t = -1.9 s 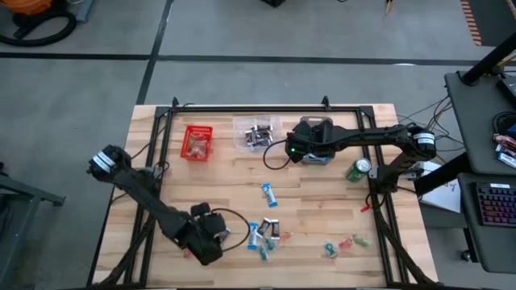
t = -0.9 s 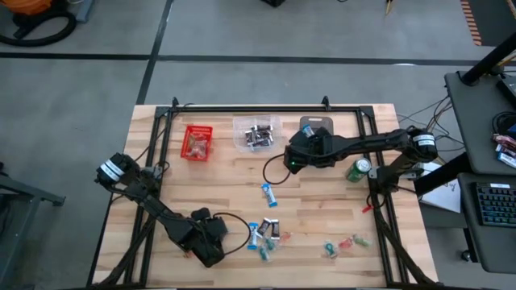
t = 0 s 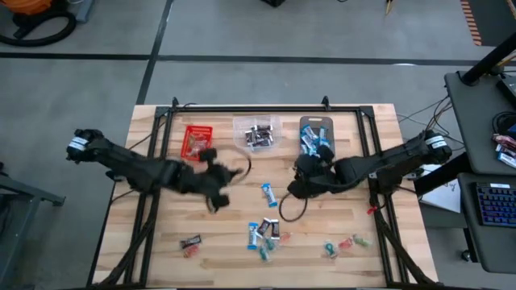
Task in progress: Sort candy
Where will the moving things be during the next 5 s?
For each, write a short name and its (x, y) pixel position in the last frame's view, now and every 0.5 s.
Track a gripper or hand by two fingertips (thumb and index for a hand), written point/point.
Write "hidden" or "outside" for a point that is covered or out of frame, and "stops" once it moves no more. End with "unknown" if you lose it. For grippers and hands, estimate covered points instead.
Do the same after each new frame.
brown candy bar: (239, 172) (250, 136) (252, 131) hidden (248, 129) stops
pink wrapped candy: (346, 243) (346, 243) (346, 243) (346, 243) hidden hidden hidden (318, 217) (292, 207) (277, 209) (275, 209)
robot's left gripper: (234, 173)/(234, 173) (246, 129)/(246, 129) (247, 126)/(250, 131) (255, 138)/(258, 146) (261, 161)/(262, 169) (262, 161)/(263, 169) (263, 166)/(263, 175) (260, 178)/(260, 187) (256, 202)/(254, 211) (264, 204)/(262, 214) (271, 202)/(270, 212)
robot's right gripper: (294, 167)/(299, 161) (296, 183)/(301, 177) (299, 190)/(304, 184) (312, 218)/(316, 211) (349, 249)/(348, 241) (345, 247)/(345, 239) (345, 242)/(345, 242) (318, 218)/(318, 217) (289, 206)/(289, 206) (274, 209)/(274, 208) (272, 209)/(272, 209)

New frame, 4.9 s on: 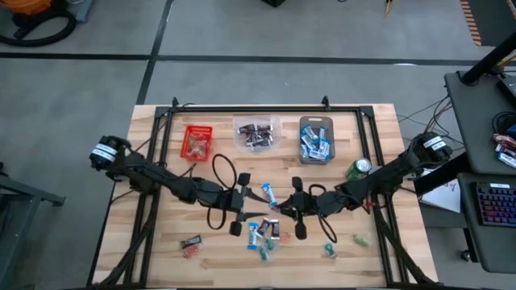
pink wrapped candy: (275, 209) (275, 209) (274, 208) (272, 205) hidden hidden (194, 147) hidden hidden hidden hidden
robot's left gripper: (269, 204)/(268, 214) (274, 201)/(273, 209) (274, 205)/(274, 206) (270, 198)/(270, 198) (215, 143)/(215, 143) (198, 132)/(198, 132) (198, 130)/(201, 132) (215, 140)/(218, 144) (222, 148)/(225, 152) stops
robot's right gripper: (272, 209)/(272, 209) (272, 209)/(272, 209) (272, 209)/(272, 209) (272, 210)/(272, 202) (273, 208)/(274, 197) (273, 208)/(274, 197) (273, 203)/(275, 194) (272, 193)/(277, 186) (267, 194)/(274, 187) stops

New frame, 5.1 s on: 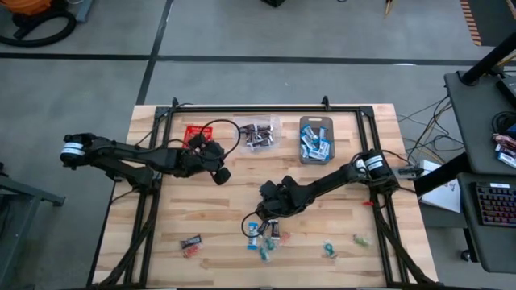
blue candy bar: hidden (265, 194) (280, 168) (306, 134) stops
robot's left gripper: (224, 151)/(227, 154) (225, 151)/(228, 155) (228, 159)/(230, 164) (229, 161)/(231, 165) (231, 170)/(233, 174) (228, 201)/(229, 206) (213, 234)/(213, 238) (196, 238)/(198, 244) (186, 232)/(188, 241) (188, 233)/(189, 241) (190, 235)/(190, 236)
robot's right gripper: (269, 197)/(273, 192) (269, 194)/(269, 194) (285, 167)/(285, 167) (321, 138)/(322, 137) (312, 143)/(320, 138) (291, 170)/(297, 162) (289, 185)/(294, 177) (289, 190)/(294, 182) (290, 193)/(294, 184) stops

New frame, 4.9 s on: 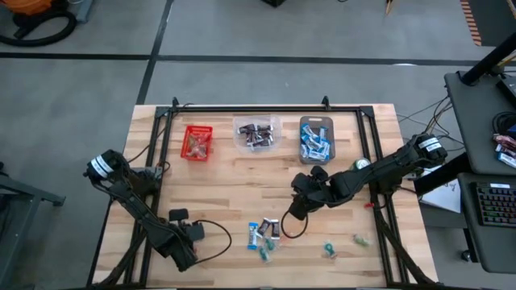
brown candy bar: hidden (203, 230) (232, 176) (250, 139) stops
teal wrapped candy: (330, 250) (330, 250) (330, 250) (330, 250) (330, 250) (330, 250) (330, 250) hidden hidden hidden (260, 231)
hand on the right: outside outside outside outside outside outside outside (61, 147)/(69, 156) (77, 85)/(88, 93) outside outside
robot's left gripper: (189, 234)/(190, 237) (200, 230)/(200, 230) (230, 177)/(230, 177) (248, 131)/(248, 131) (244, 125)/(247, 130) (247, 142)/(250, 149) (252, 169)/(253, 178) (252, 169)/(253, 178) (253, 172)/(254, 181) (258, 210)/(255, 220) (254, 223)/(249, 233)
robot's right gripper: (293, 195)/(297, 187) (292, 198)/(297, 190) (289, 198)/(293, 190) (285, 195)/(290, 187) (285, 196)/(291, 188) (289, 215)/(294, 207) (310, 243)/(317, 238) (328, 260)/(336, 255) (328, 256)/(330, 254) (305, 238)/(305, 238) (264, 232)/(264, 232)

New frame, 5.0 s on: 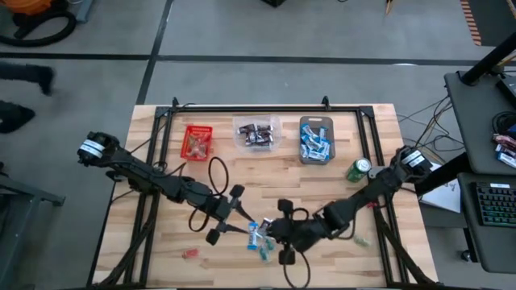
teal wrapped candy: (260, 231) (258, 228) (256, 225) (233, 182) hidden hidden hidden (202, 148) stops
robot's left gripper: (254, 223)/(249, 233) (255, 220)/(251, 229) (254, 222)/(254, 222) (248, 196)/(248, 196) (194, 141)/(194, 141) (193, 140)/(196, 142) (211, 158)/(215, 163) (223, 199)/(224, 205) (228, 201)/(228, 208) (228, 203)/(229, 209) (227, 217)/(227, 224)
robot's right gripper: (264, 232)/(264, 232) (256, 225)/(256, 225) (256, 225)/(256, 225) (259, 209)/(262, 199) (259, 209)/(262, 198) (261, 211)/(264, 200) (280, 220)/(284, 210) (277, 236)/(277, 225) (272, 229)/(273, 221) (272, 223)/(272, 223) (265, 207)/(265, 207)

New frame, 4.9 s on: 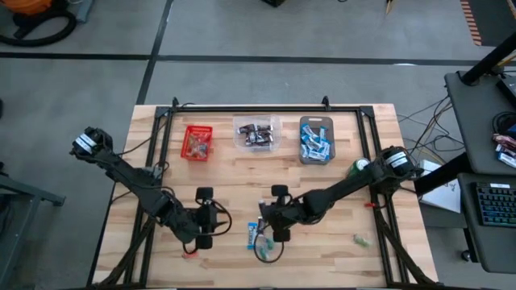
brown candy bar: (263, 209) (263, 152) (263, 132) (262, 135) stops
red wrapped candy: (190, 254) hidden (190, 254) (190, 254) (190, 254) hidden hidden hidden hidden (192, 149) (192, 149)
robot's left gripper: (228, 214)/(228, 221) (212, 222)/(212, 229) (193, 234)/(193, 244) (187, 241)/(188, 254) (185, 246)/(185, 255) (196, 240)/(196, 241) (197, 159)/(197, 159) (183, 139)/(186, 142) (197, 155)/(202, 161) (217, 197)/(218, 205) (218, 193)/(220, 201)
robot's right gripper: (267, 214)/(267, 214) (261, 158)/(261, 158) (269, 135)/(271, 132) (264, 143)/(269, 135) (261, 152)/(266, 143) (259, 171)/(262, 161) (261, 200)/(262, 189) (266, 220)/(267, 208) (276, 223)/(278, 212) (293, 241)/(291, 229) (288, 240)/(287, 229)

